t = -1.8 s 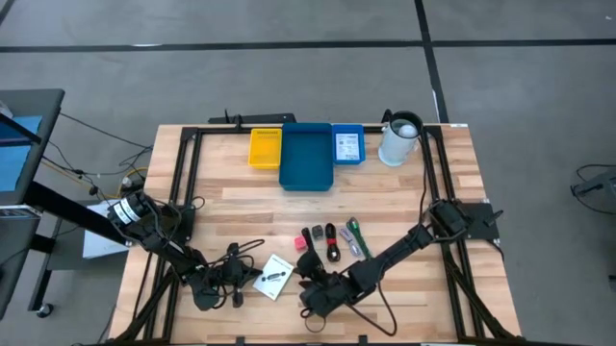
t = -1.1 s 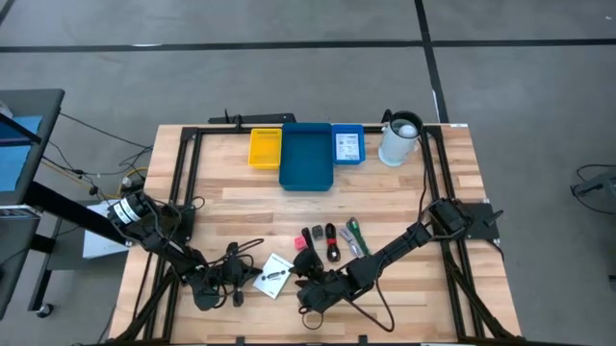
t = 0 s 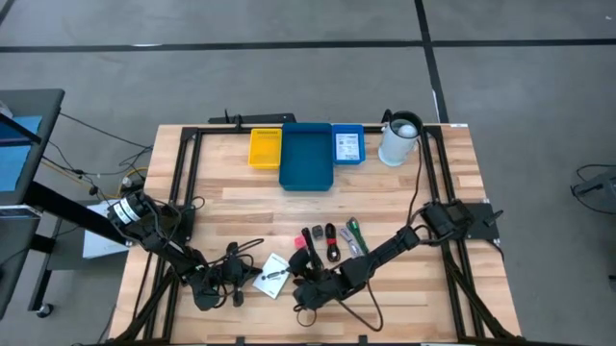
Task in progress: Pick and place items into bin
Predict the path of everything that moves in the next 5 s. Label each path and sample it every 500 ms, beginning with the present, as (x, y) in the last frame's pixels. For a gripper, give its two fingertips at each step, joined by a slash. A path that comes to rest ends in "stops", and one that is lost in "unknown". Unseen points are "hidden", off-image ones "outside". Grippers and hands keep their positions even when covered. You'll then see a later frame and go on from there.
robot's right gripper: (293, 281)/(287, 270) (290, 281)/(284, 270) (289, 279)/(282, 268) (288, 279)/(281, 268) (287, 277)/(281, 266) (287, 277)/(281, 268) (284, 275)/(278, 267) (283, 273)/(277, 266) (284, 267)/(278, 261) (281, 265)/(280, 264) (282, 267)/(281, 266)

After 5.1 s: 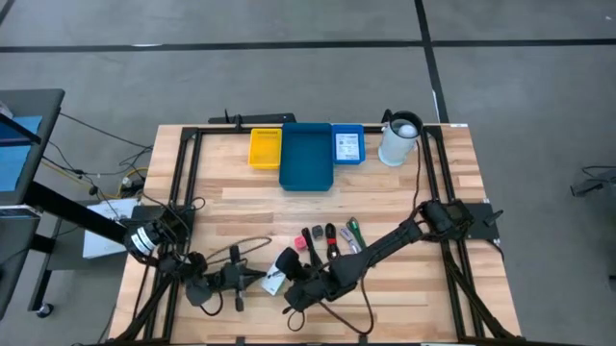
white booklet: (277, 277) (296, 222) (316, 168) (335, 113) (343, 131) (347, 141) stops
robot's left gripper: (267, 276)/(267, 276) (275, 258)/(275, 258) (275, 215)/(275, 215) (273, 192)/(273, 192) (274, 195)/(274, 195) stops
robot's right gripper: (283, 266)/(282, 265) (300, 213)/(300, 210) (325, 121)/(326, 120) (338, 120)/(340, 119) (345, 130)/(346, 129) (351, 137)/(353, 135) (349, 137)/(352, 135) (347, 139)/(353, 135) (348, 140)/(354, 135) (360, 154)/(365, 147) (355, 189)/(358, 181)

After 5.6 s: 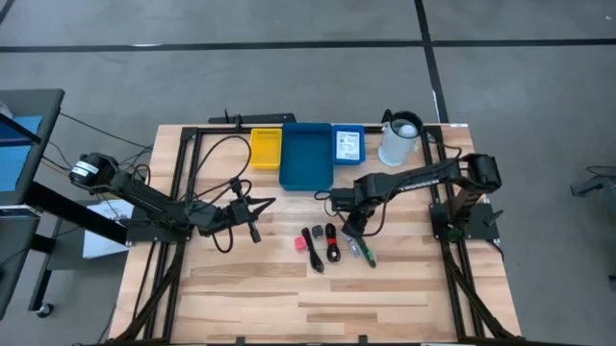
green cable: (361, 241) (361, 241) (361, 241) (362, 242) (361, 244) (365, 240) (370, 235) (371, 235) (371, 235) (370, 232) (357, 212)
robot's right gripper: (357, 219)/(360, 212) (353, 229)/(356, 222) (352, 228)/(355, 222) (359, 230)/(363, 224) (358, 231)/(360, 227) (360, 226)/(360, 226) (356, 223)/(356, 223) (358, 232)/(359, 228) (364, 236)/(366, 228) (365, 232)/(365, 231) (357, 214)/(357, 213)

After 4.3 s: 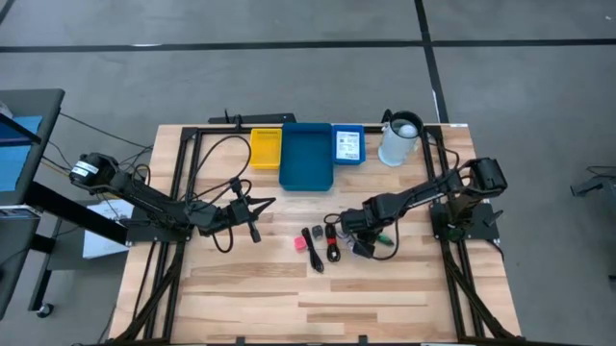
green cable: (372, 235) (367, 226) (338, 186) (314, 153) (305, 149) (294, 150) (297, 151) stops
robot's right gripper: (365, 235)/(366, 230) (361, 225)/(361, 224) (332, 184)/(332, 183) (307, 148)/(308, 147) (298, 147)/(300, 144) (312, 154)/(315, 149) (351, 200)/(352, 193) (349, 234)/(350, 227) (346, 243)/(348, 237) (344, 251)/(346, 246) (343, 248)/(343, 246)

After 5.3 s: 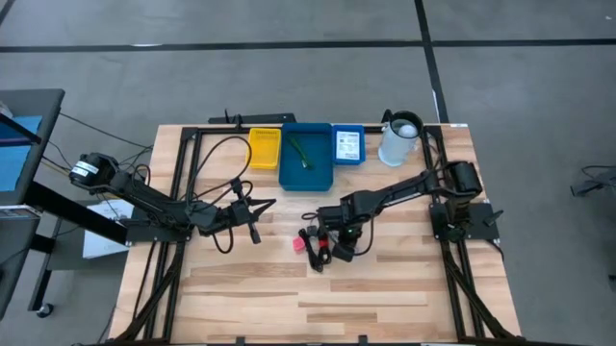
light grey cable: (338, 239) (326, 202) (310, 164) (301, 161) (296, 172) stops
robot's left gripper: (277, 200)/(277, 200) (277, 200)/(277, 200) (277, 200)/(277, 200) (277, 201)/(277, 201) (277, 200)/(277, 200) (286, 217)/(286, 219) (298, 231)/(295, 239) (307, 250)/(302, 257) (318, 255)/(312, 261) (325, 240)/(320, 247) (319, 245)/(314, 252)
robot's right gripper: (345, 243)/(346, 242) (341, 211)/(342, 211) (309, 154)/(310, 153) (310, 155)/(313, 150) (337, 175)/(339, 169) (374, 195)/(375, 188) (387, 201)/(386, 194) (395, 198)/(394, 191) (404, 185)/(405, 178) stops

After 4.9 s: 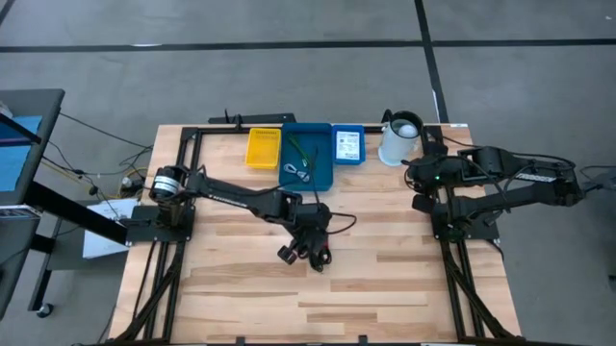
black cable: (311, 251) (311, 251) (311, 251) (309, 252) (311, 250) (316, 233) (313, 190) (310, 147) (317, 145) stops
robot's left gripper: (320, 244)/(314, 251) (318, 251)/(312, 257) (316, 255)/(310, 261) (315, 259)/(310, 264) (314, 259)/(314, 259) (313, 218)/(313, 218) (315, 150)/(315, 150) (311, 136)/(311, 140) (318, 135)/(320, 140) (340, 131)/(341, 137) (314, 111)/(316, 119)
robot's right gripper: (407, 181)/(409, 175) (407, 181)/(408, 175) (407, 181)/(408, 175) (406, 181)/(408, 175) (406, 181)/(407, 175) (405, 181)/(407, 174) (407, 174)/(409, 168) (406, 175)/(409, 169) (406, 175)/(409, 169) (394, 173)/(398, 169) (364, 182)/(367, 176)

